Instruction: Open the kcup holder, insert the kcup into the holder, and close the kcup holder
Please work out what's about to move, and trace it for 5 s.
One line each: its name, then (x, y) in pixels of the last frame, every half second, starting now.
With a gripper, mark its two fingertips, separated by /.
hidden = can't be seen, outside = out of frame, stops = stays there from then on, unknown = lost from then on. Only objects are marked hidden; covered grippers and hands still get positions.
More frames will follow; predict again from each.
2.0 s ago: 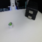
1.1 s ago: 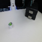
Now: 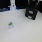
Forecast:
black k-cup holder drawer with grey handle: (32, 11) (32, 11) (32, 11) (32, 11) (32, 11) (32, 11) (31, 12) (31, 13) (31, 14) (31, 15) (30, 16)
robot gripper: (29, 5)/(35, 7) (29, 8)/(35, 10) (29, 11)/(34, 13) (29, 12)/(34, 14) (29, 12)/(33, 14) (29, 13)/(33, 14) (29, 14)/(33, 15) (28, 15)/(32, 17) (27, 17)/(32, 18) (27, 18)/(32, 20) (26, 20)/(32, 21)

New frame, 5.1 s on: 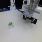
robot gripper: (26, 20)/(31, 22) (25, 20)/(32, 24) (24, 19)/(31, 22) (22, 17)/(27, 22) (20, 16)/(23, 23) (17, 16)/(19, 23) (14, 16)/(15, 23) (11, 20)/(12, 26) (10, 22)/(10, 29) (10, 23)/(9, 30) (10, 23)/(9, 30)

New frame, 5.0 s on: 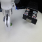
white k-cup with green lid: (11, 26) (13, 25) (13, 25) (13, 25) (13, 25) (13, 25) hidden hidden hidden (14, 21) (17, 16)
robot gripper: (10, 23)/(9, 30) (10, 22)/(10, 29) (10, 22)/(10, 28) (11, 22)/(11, 28) (13, 22)/(13, 29) (13, 23)/(14, 29) (12, 23)/(13, 29) (12, 23)/(13, 28) (13, 23)/(13, 26) (13, 20)/(14, 23) (16, 14)/(17, 17)

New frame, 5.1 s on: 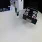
white k-cup with green lid: (17, 15) (21, 10) (24, 7) (26, 7) (26, 9) (27, 9) (29, 8) (31, 8) (31, 8) (31, 9) (31, 10)
robot gripper: (16, 12)/(18, 15) (20, 8)/(22, 10) (23, 6)/(26, 8) (25, 6)/(28, 8) (25, 8)/(28, 9) (26, 8)/(29, 9) (28, 7)/(31, 8) (29, 7)/(33, 8) (29, 7)/(33, 8) (29, 8)/(33, 9) (29, 9)/(33, 10)

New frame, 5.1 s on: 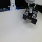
white k-cup with green lid: (31, 10) (31, 11) (30, 12) (30, 13) (31, 14) (31, 14) (31, 14) (31, 14) hidden hidden hidden
robot gripper: (29, 9)/(33, 10) (29, 10)/(32, 11) (29, 11)/(32, 12) (29, 12)/(32, 14) (28, 12)/(33, 14) (28, 11)/(34, 13) (27, 11)/(34, 13) (25, 13)/(33, 16) (25, 17)/(33, 19) (25, 21)/(33, 23) (25, 23)/(32, 23)

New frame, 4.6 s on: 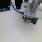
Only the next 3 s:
black k-cup holder drawer with grey handle: (30, 16) (30, 16) (31, 15) (31, 14) (31, 12) (32, 11) (32, 11)
robot gripper: (25, 22)/(33, 24) (25, 23)/(32, 23) (27, 22)/(33, 21) (29, 20)/(34, 19) (31, 17)/(35, 16) (31, 15)/(35, 13) (32, 14)/(36, 12)

